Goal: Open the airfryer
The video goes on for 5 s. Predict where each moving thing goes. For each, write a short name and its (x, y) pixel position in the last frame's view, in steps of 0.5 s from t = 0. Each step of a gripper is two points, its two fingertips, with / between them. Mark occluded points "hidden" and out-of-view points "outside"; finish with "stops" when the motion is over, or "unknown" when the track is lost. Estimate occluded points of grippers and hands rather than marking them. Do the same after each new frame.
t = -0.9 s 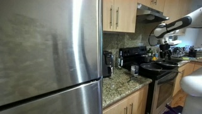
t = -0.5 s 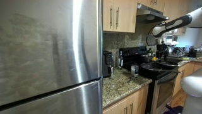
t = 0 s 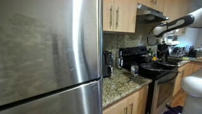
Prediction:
gripper: (166, 61)/(161, 63) (144, 70)/(140, 72) (138, 68)/(134, 70) (122, 67)/(117, 68) (122, 66)/(116, 68) (118, 70)/(113, 71) (118, 69)/(112, 70) (113, 68)/(108, 70) (111, 68)/(106, 70) (111, 69)/(108, 70) (114, 70)/(111, 71)

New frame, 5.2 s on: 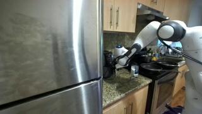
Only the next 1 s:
gripper: (117, 71)/(115, 71) (117, 75)/(114, 75) (118, 71)/(114, 72)

